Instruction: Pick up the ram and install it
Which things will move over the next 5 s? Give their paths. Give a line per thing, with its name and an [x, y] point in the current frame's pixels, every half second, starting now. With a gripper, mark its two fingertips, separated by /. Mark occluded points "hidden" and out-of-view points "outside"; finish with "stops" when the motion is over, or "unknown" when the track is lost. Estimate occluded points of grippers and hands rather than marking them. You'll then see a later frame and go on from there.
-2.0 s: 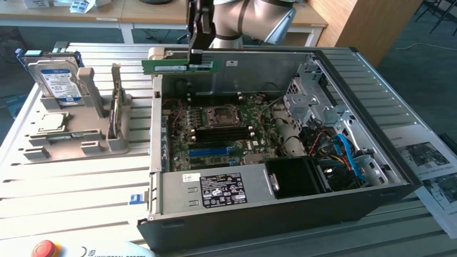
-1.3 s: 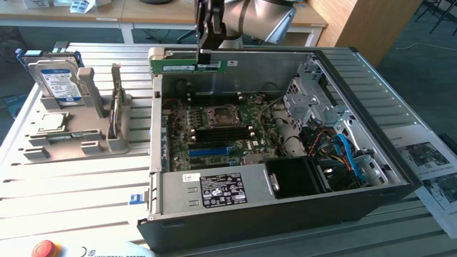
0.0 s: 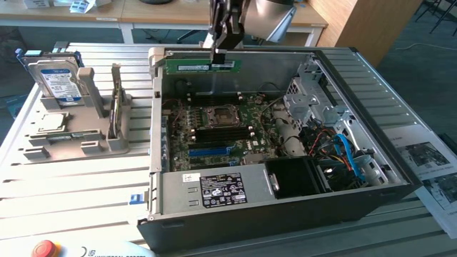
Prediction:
green RAM stick: [204, 66] [209, 66] [214, 66] [218, 66] [222, 66] [225, 66] [225, 67] [225, 69] [225, 71] [225, 73] [225, 75]
gripper: [216, 63]/[216, 63] [221, 63]/[221, 63] [226, 63]/[226, 63] [231, 62]/[231, 63] [235, 62]/[235, 63] [237, 62]/[237, 63] [237, 63]/[237, 63] [237, 65]/[237, 65] [237, 67]/[237, 68] [236, 70]/[237, 70] [236, 72]/[236, 72]

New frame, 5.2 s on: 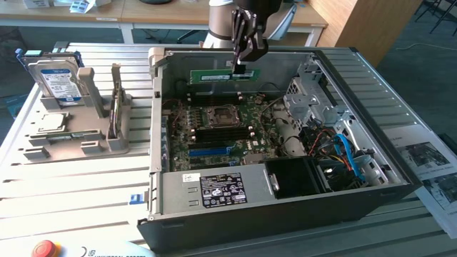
green RAM stick: [225, 76] [225, 78] [224, 81] [224, 82] [224, 83] [224, 85] [224, 86] [224, 88] [223, 90] [223, 94] [223, 97]
gripper: [236, 73]/[236, 73] [236, 75]/[236, 76] [235, 77]/[236, 78] [235, 79]/[235, 80] [235, 79]/[235, 80] [235, 79]/[235, 80] [235, 80]/[235, 81] [235, 83]/[235, 84] [234, 87]/[235, 87] [234, 90]/[234, 90] [233, 93]/[233, 93]

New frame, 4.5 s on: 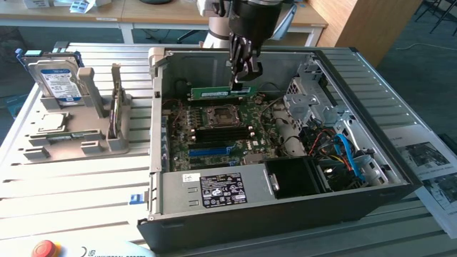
green RAM stick: [223, 94] [223, 97] [223, 100] [223, 102] [222, 105] [222, 108] stops
gripper: [234, 90]/[234, 90] [233, 93]/[233, 93] [233, 96]/[233, 97] [232, 99]/[232, 100] [232, 102]/[232, 103] [231, 105]/[231, 106] stops

